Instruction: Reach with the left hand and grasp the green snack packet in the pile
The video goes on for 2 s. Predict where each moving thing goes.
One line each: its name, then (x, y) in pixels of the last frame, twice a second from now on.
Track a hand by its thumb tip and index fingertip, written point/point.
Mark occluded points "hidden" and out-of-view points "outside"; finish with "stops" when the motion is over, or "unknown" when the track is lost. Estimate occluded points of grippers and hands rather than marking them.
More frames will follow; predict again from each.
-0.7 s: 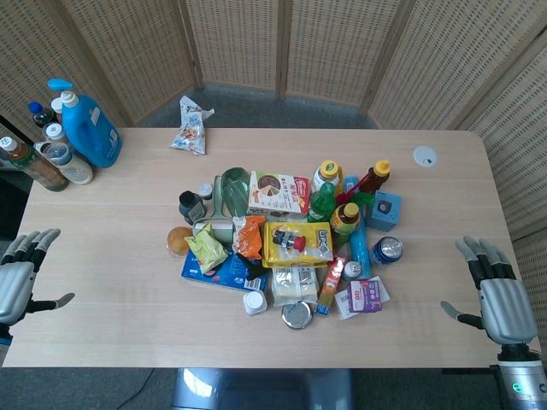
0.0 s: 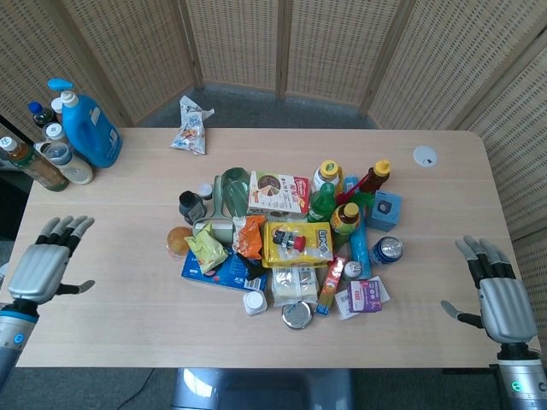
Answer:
left robot hand: (94, 283)/(93, 220) (152, 265)/(176, 221) (193, 254)/(216, 224) (208, 257)/(224, 233) (208, 261)/(217, 244)
right robot hand: (442, 302)/(457, 242) (448, 300)/(467, 239) (453, 297)/(475, 237) (456, 296)/(480, 235) (458, 296)/(484, 235)

